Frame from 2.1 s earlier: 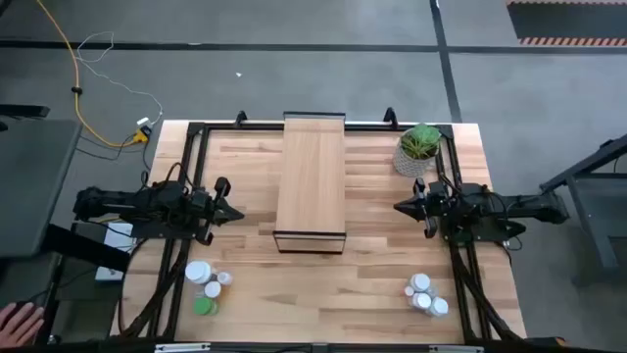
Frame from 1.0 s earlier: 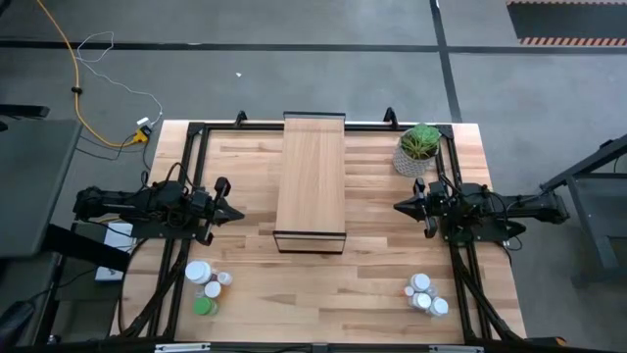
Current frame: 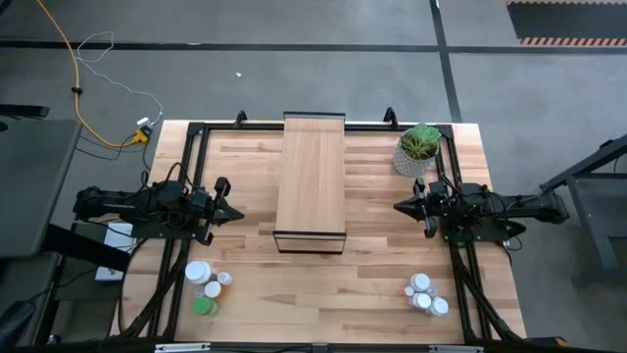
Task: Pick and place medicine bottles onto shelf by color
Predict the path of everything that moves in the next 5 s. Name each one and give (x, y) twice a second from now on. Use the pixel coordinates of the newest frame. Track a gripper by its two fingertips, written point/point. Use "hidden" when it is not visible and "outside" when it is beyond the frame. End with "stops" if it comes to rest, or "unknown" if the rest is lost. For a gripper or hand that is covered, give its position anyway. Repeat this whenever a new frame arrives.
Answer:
robot's left gripper: (244, 218)/(244, 218) (244, 218)/(244, 218) (244, 218)/(244, 218) (244, 218)/(244, 218) (244, 218)/(244, 218) (245, 213)/(245, 213) (242, 196)/(242, 197) (231, 171)/(230, 174) (250, 167)/(245, 186) (255, 163)/(252, 183) (257, 165)/(252, 188)

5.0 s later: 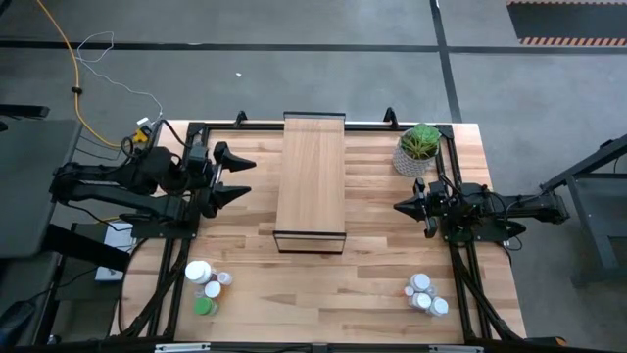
large white and pink bottle: (201, 273) (201, 273) (201, 273) (201, 273) (201, 273) (201, 273) (201, 273) (201, 273) (205, 265) (212, 245) (242, 204)
robot's left gripper: (257, 165)/(252, 188) (258, 170)/(251, 192) (240, 227)/(247, 237) (188, 250)/(208, 261) (183, 265)/(206, 278) (184, 264)/(206, 278) (186, 264)/(208, 277) (189, 269)/(210, 282) (192, 270)/(207, 280) (196, 243)/(210, 254) (225, 195)/(237, 208)

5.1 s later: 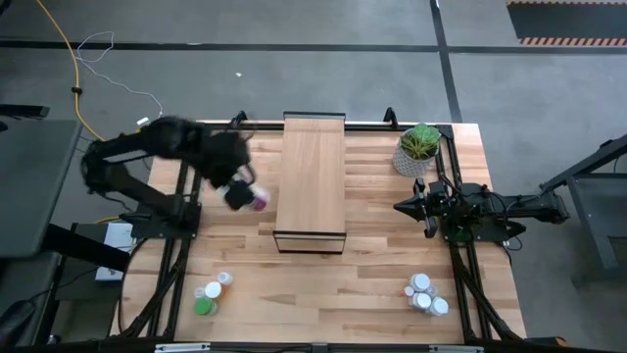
large white and pink bottle: (249, 195) (296, 139) (291, 126) stops
robot's left gripper: (239, 185)/(249, 198) (287, 130)/(298, 143) (281, 119)/(294, 128) (279, 118)/(293, 127) (281, 120)/(295, 129) (286, 120)/(300, 129) (282, 118)/(295, 130) (281, 120)/(294, 132) (281, 121)/(295, 134) (280, 119)/(296, 135) (286, 119)/(303, 133)

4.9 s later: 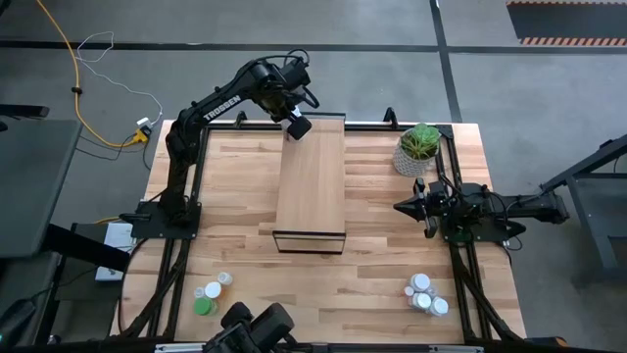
robot's left gripper: (283, 119)/(300, 134) (286, 118)/(304, 131) (275, 100)/(294, 114) (283, 109)/(298, 138) (294, 160)/(298, 188) (265, 170)/(265, 191) (267, 178)/(267, 198) (266, 177)/(266, 199) (266, 181)/(266, 199) (257, 186)/(257, 186) (248, 181)/(248, 181)
robot's right gripper: (393, 207)/(393, 207) (393, 207)/(393, 207) (393, 207)/(393, 207) (393, 207)/(393, 207) (393, 207)/(393, 207) (395, 205)/(395, 205) (409, 174)/(409, 174) (393, 188)/(393, 188) (375, 189)/(375, 189) (376, 197)/(377, 193) (403, 260)/(416, 247)

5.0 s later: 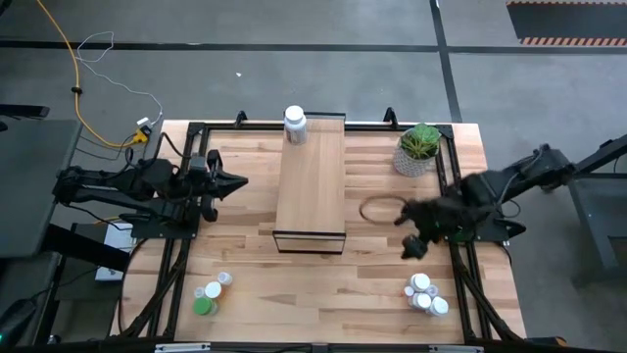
small white medicine bottle: (418, 282) (418, 282) (418, 282) (420, 283) (422, 281) (397, 246) (354, 189) (332, 141) (341, 136) (336, 136) (336, 141)
robot's right gripper: (403, 260)/(416, 247) (417, 280)/(441, 278) (412, 282)/(434, 280) (416, 283)/(427, 282) (418, 282)/(428, 281) (403, 266)/(412, 262) (359, 192)/(366, 185) (336, 146)/(345, 140) (336, 140)/(345, 137) (332, 138)/(341, 135) (330, 139)/(342, 134)

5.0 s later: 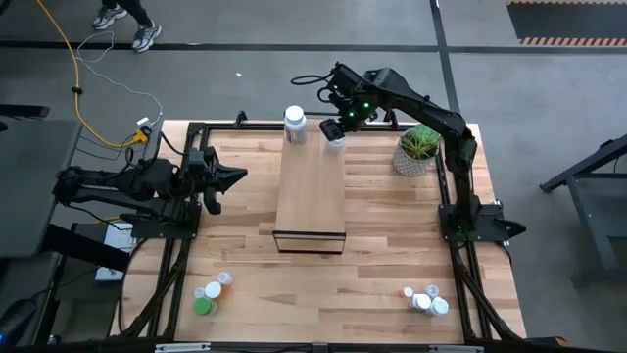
small white medicine bottle: (336, 141) (336, 145) (336, 145) (336, 145) (336, 145) (332, 141) (327, 136) (323, 134) stops
robot's left gripper: (248, 172)/(248, 172) (248, 172)/(248, 172) (248, 172)/(248, 172) (248, 171)/(248, 171) (248, 171)/(248, 171) (248, 171)/(248, 171) (248, 171)/(248, 171) (248, 171)/(248, 171) (249, 173)/(249, 173) (250, 174)/(250, 175) (254, 184)/(250, 201)
robot's right gripper: (330, 139)/(342, 134) (329, 132)/(340, 126) (352, 145)/(361, 132) (358, 178)/(365, 169) (341, 161)/(341, 161) (336, 150)/(336, 150) (334, 136)/(334, 136) (330, 139)/(330, 139) (357, 167)/(357, 167) (370, 183)/(370, 183) (370, 183)/(370, 183)

